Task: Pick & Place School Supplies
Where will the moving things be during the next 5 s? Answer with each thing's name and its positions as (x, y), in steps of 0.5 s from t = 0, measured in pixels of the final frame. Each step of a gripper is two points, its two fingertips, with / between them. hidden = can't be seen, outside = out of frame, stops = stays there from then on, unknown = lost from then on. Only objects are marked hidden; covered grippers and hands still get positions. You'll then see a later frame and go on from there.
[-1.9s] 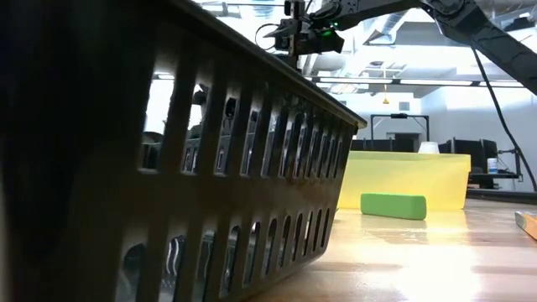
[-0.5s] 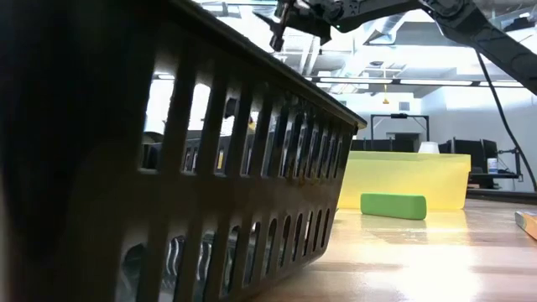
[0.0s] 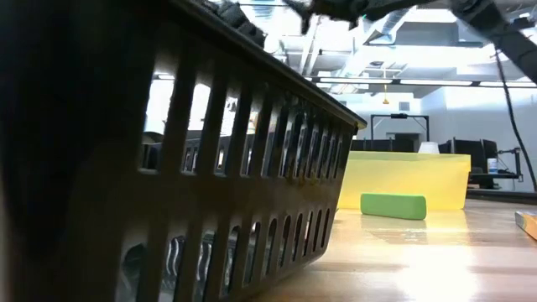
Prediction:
yellow crayon box: (250, 111) (325, 91) (366, 122) (376, 155) hidden hidden hidden hidden hidden hidden hidden
left gripper: (250, 86)/(253, 82) (312, 66)/(315, 63) (350, 86)/(353, 82) (361, 94)/(364, 82) (338, 59)/(340, 37) outside outside outside outside outside outside
right gripper: (282, 1)/(292, 0) (327, 2)/(334, 0) (324, 5)/(332, 0) (324, 6)/(332, 0) (321, 4)/(330, 0) outside outside (423, 17)/(430, 7) outside outside outside

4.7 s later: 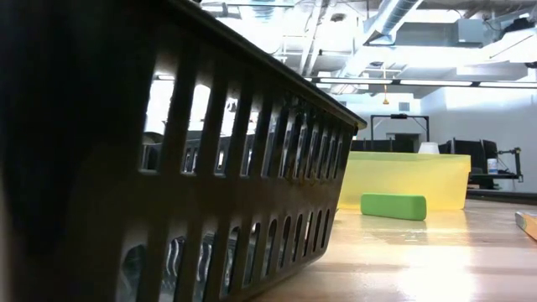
yellow crayon box: (530, 225) (530, 225) (530, 225) (531, 225) (530, 224) (517, 208) (504, 191) (444, 145) (353, 80) (359, 137) hidden
right gripper: outside outside outside outside outside outside (508, 168)/(527, 164) (450, 121)/(464, 118) (352, 44)/(359, 42) (359, 103)/(366, 101) (348, 115)/(345, 108)

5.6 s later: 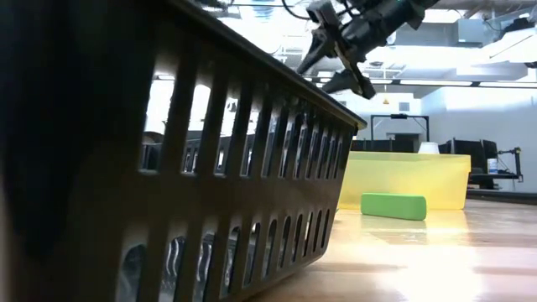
yellow crayon box: hidden hidden hidden hidden hidden hidden hidden hidden (181, 120) (242, 90) (314, 89)
left gripper: outside outside outside (159, 172)/(185, 161) (165, 189)/(190, 179) (169, 198)/(191, 190) (174, 204)/(191, 198) (173, 197)/(182, 193) (170, 138)/(176, 134) (227, 73)/(231, 69) (294, 66)/(297, 63)
right gripper: (321, 91)/(297, 73) (295, 63)/(284, 36) (277, 55)/(272, 24) (272, 48)/(267, 16) (267, 38)/(262, 7) (264, 34)/(260, 3) (262, 32)/(258, 1) (262, 36)/(258, 6) (258, 17)/(259, 4) outside outside

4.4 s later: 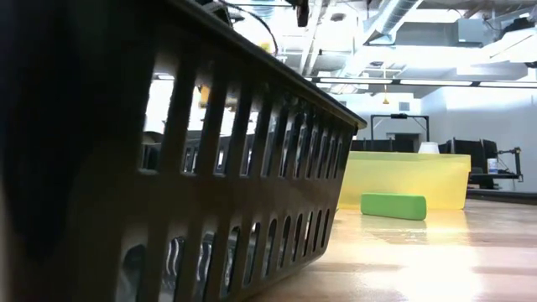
yellow crayon box: (228, 90) (300, 89) (350, 105) (361, 131) hidden hidden hidden hidden hidden hidden hidden
left gripper: (213, 74)/(218, 70) (280, 68)/(284, 64) (329, 82)/(332, 78) (339, 105)/(342, 94) (323, 61)/(321, 39) outside outside outside outside outside outside
right gripper: outside outside outside outside outside outside (281, 92)/(262, 80) (268, 119)/(247, 107) (250, 162)/(225, 152) (242, 189)/(216, 181) (238, 195)/(219, 189)

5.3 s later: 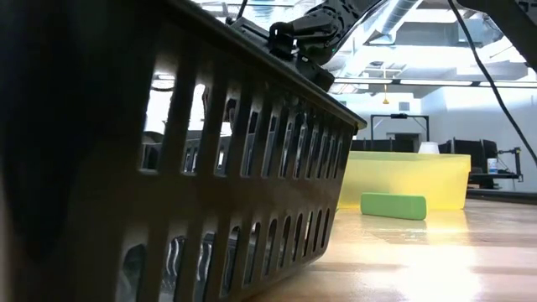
green eraser: hidden hidden hidden (159, 111) (152, 196) (154, 254) stops
right gripper: (235, 200)/(223, 196) (214, 92)/(203, 86) (192, 103)/(180, 94) (169, 114)/(157, 102) (179, 133)/(155, 116) (213, 81)/(180, 56) outside outside outside outside outside

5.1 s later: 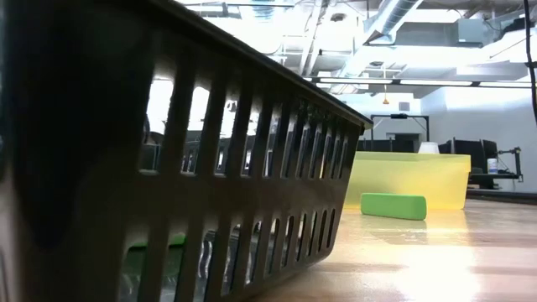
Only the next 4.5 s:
green eraser: hidden hidden (155, 95) hidden hidden (141, 263) (141, 260) stops
left gripper: outside outside (138, 94)/(151, 87) (135, 93)/(150, 87) (134, 140)/(152, 135) (130, 217)/(154, 213) (119, 182)/(160, 180) outside outside outside
right gripper: outside outside outside outside outside outside outside (290, 17)/(295, 2) (351, 89)/(342, 72) (377, 141)/(363, 125)

